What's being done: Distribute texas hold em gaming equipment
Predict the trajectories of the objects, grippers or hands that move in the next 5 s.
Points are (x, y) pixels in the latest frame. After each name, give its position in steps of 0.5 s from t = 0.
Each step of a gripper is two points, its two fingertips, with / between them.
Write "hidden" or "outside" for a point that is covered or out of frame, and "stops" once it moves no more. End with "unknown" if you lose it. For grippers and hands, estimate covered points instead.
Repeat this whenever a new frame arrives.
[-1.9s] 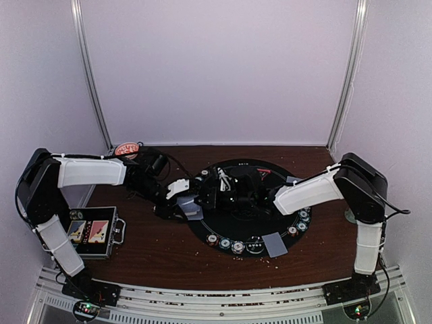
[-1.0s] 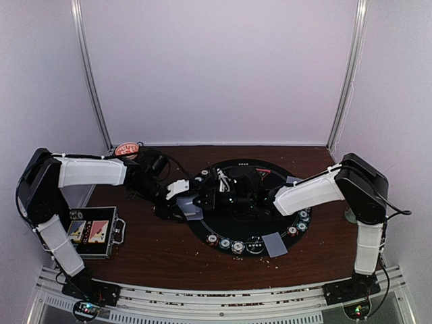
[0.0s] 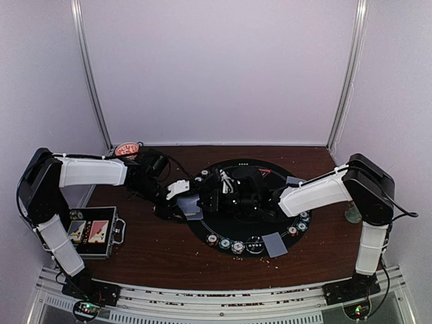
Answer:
blue-backed playing card: (189, 203) (189, 204) (189, 204) (189, 205) (191, 204) (216, 206) (258, 216) (277, 227) (280, 233) (275, 236) (274, 240)
robot's right gripper: (198, 204)/(198, 204) (197, 205)/(197, 205) (196, 205)/(196, 205) (194, 207)/(195, 207) (194, 205)/(194, 205) (217, 205)/(217, 205) (268, 224)/(268, 224) (283, 234)/(283, 234) (283, 240)/(283, 240) (276, 240)/(277, 241) (277, 245)/(279, 247)

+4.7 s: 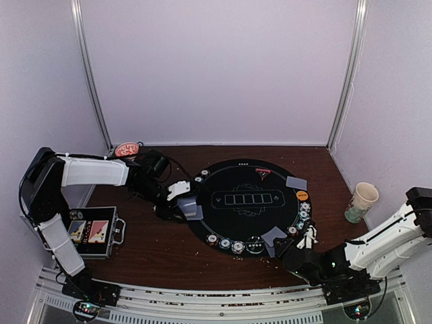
robot's right gripper: (275, 242)/(277, 243) (278, 248)/(281, 250) (281, 244)/(287, 248) (258, 205)/(271, 214) (198, 199)/(210, 205) (188, 202)/(198, 206) (189, 204)/(199, 209) (186, 204)/(196, 209) (189, 203)/(195, 206) (195, 201)/(199, 202) (199, 198)/(199, 198)

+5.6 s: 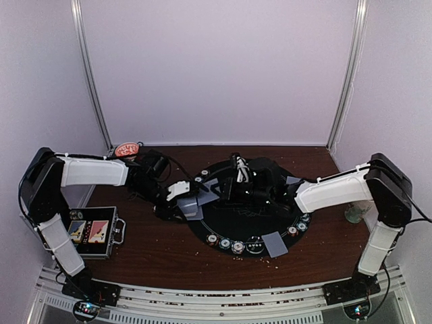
deck of blue-backed cards: (187, 205) (182, 201) stops
blue-backed ace card: (208, 192) (240, 174) hidden hidden hidden hidden hidden (222, 197) (222, 197) hidden hidden
blue-backed black-pip card: (186, 204) (182, 199) stops
robot's left gripper: (185, 210)/(185, 220) (180, 205)/(181, 215) stops
robot's right gripper: (213, 187)/(213, 187) (242, 169)/(242, 169) (234, 178)/(234, 178) (215, 182)/(215, 182) (216, 190)/(216, 190) (220, 199)/(220, 193) (221, 206)/(223, 193) (231, 197)/(240, 180) (207, 192)/(221, 187) (186, 193)/(196, 195) (180, 191)/(189, 194)

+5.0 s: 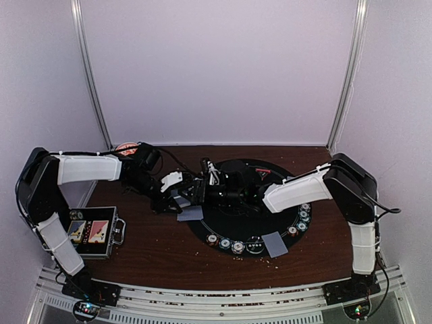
blue-backed black-pip card: (181, 196) (182, 196) (183, 197) (184, 199) (184, 199) (186, 199) (190, 199) (211, 183) hidden hidden hidden
robot's right gripper: (180, 191)/(189, 194) (187, 188)/(196, 191) (188, 193)/(201, 195) (181, 198)/(194, 200) (184, 198)/(192, 200) (190, 196)/(194, 196) (196, 192)/(196, 192) (214, 179)/(214, 179) (242, 164)/(242, 164) (237, 180)/(237, 180) (233, 190)/(233, 190)

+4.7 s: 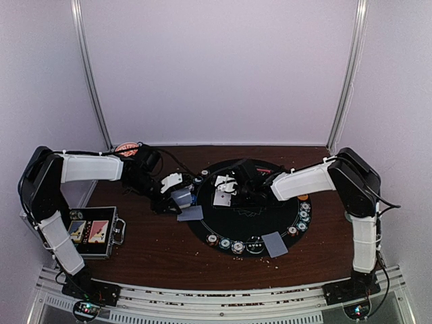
robot's right gripper: (235, 186)/(235, 186) (233, 195)/(234, 193) (233, 202)/(235, 192) (234, 201)/(237, 188) (232, 172)/(251, 155) (205, 195)/(219, 193) (188, 191)/(199, 193) (185, 193)/(196, 196) (181, 193)/(191, 195) (182, 196)/(190, 198) (186, 195)/(191, 195)

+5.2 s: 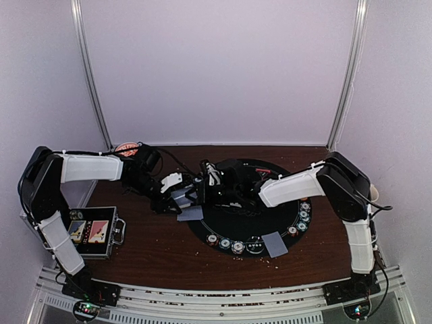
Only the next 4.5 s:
blue-backed playing card: (184, 196) (186, 195) (203, 187) (238, 170) hidden hidden hidden hidden hidden hidden
robot's right gripper: (188, 194)/(192, 195) (192, 191)/(192, 191) (204, 186)/(204, 186) (245, 165)/(245, 165) (254, 173)/(254, 173) (247, 187)/(247, 187) (245, 194)/(246, 194) (243, 199)/(244, 196) (241, 203)/(244, 195) (240, 207)/(247, 189)

